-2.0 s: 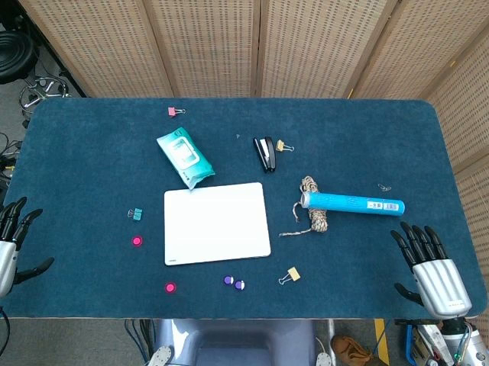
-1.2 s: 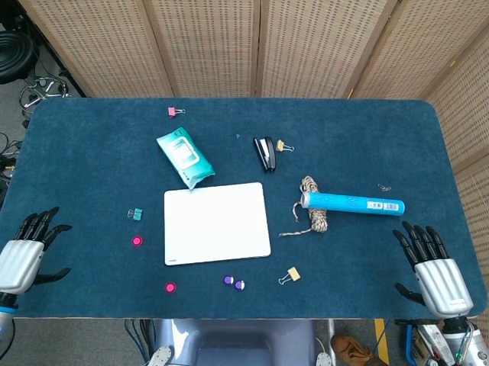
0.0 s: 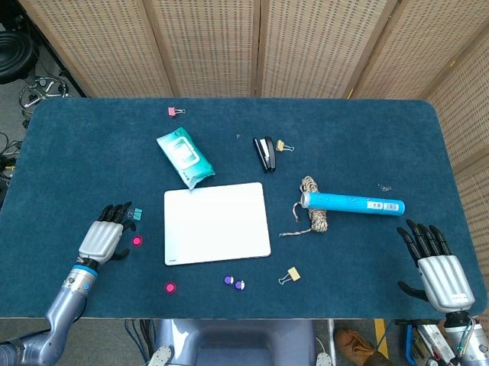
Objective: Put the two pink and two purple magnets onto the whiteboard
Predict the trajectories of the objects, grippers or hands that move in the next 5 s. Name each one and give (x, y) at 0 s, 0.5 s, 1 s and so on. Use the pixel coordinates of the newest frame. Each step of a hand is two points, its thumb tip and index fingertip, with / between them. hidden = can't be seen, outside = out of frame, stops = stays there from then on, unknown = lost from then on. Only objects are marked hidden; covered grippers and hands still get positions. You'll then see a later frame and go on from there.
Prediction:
pink round magnet: (137, 241) (137, 241) (137, 241) (136, 240) (155, 227) (178, 214) (192, 212) stops
left robot hand: (128, 251)/(134, 230) (136, 249)/(141, 232) (137, 247)/(141, 234) (137, 246)/(140, 233) (155, 234)/(160, 221) (179, 222)/(184, 209) (196, 225)/(203, 204) (194, 244)/(206, 222) (206, 291)/(222, 274) (216, 289)/(230, 275) (223, 286)/(234, 275)
right robot hand: (399, 282)/(398, 228) (400, 281)/(400, 227) (401, 281)/(401, 226) (401, 281)/(402, 226) (402, 281)/(403, 226) (406, 279)/(410, 223) stops

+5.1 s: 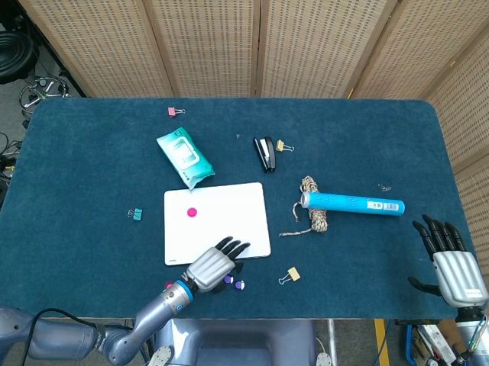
purple round magnet: (228, 280) (228, 279) (228, 276) (227, 269) (228, 252) (231, 241) stops
left robot hand: (225, 286)/(235, 274) (225, 285)/(233, 274) (225, 282)/(232, 273) (225, 275)/(232, 266) (226, 259)/(234, 249) (229, 247)/(236, 237) (230, 250)/(239, 236) (205, 263)/(216, 247) (169, 281)/(182, 265) (152, 294)/(166, 278) (158, 297)/(171, 280)

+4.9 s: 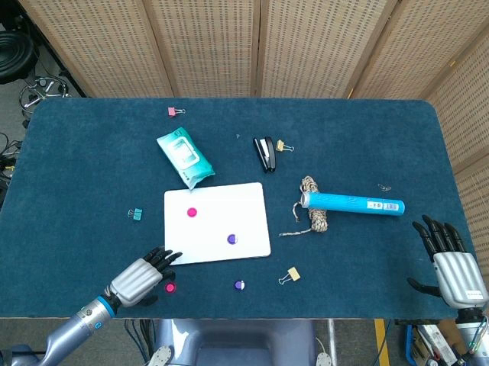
pink round magnet: (170, 287) (170, 287) (170, 287) (171, 287) (171, 286) (174, 267) (183, 239) (189, 228) (192, 226) stops
left robot hand: (157, 297)/(171, 280) (160, 296)/(173, 281) (163, 296)/(174, 281) (166, 294)/(176, 282) (167, 292)/(176, 281) (170, 273)/(180, 262) (181, 245)/(188, 234) (188, 235)/(194, 224) (190, 233)/(197, 220) (198, 247)/(208, 233) (215, 278)/(228, 267)

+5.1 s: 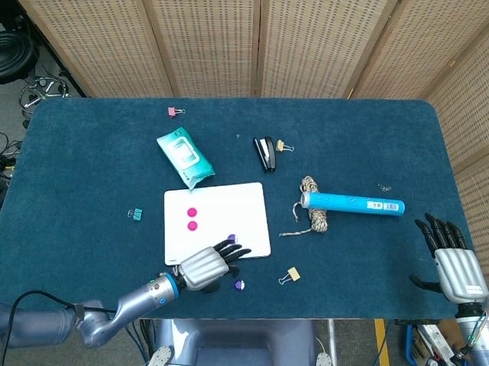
purple round magnet: (240, 285) (240, 285) (240, 285) (240, 285) (241, 284) (241, 283) (239, 282) (240, 282) (241, 278) (238, 251) (229, 225)
left robot hand: (219, 286)/(234, 276) (230, 291)/(243, 282) (235, 291)/(247, 280) (238, 290)/(250, 280) (238, 290)/(251, 279) (239, 288)/(250, 277) (237, 287)/(246, 277) (238, 287)/(247, 277) (238, 283)/(247, 273) (233, 255)/(242, 245) (224, 230)/(232, 220)

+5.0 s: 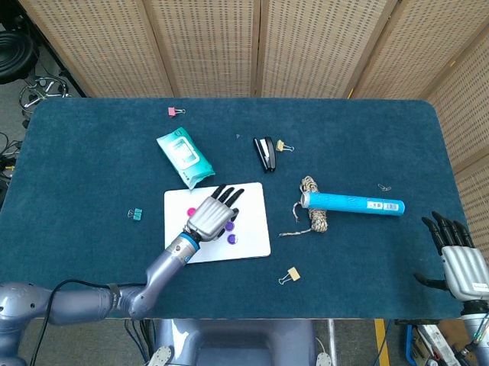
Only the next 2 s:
left robot hand: (224, 230)/(232, 220) (225, 228)/(233, 218) (226, 226)/(233, 216) (225, 225)/(233, 214) (212, 222)/(227, 193)

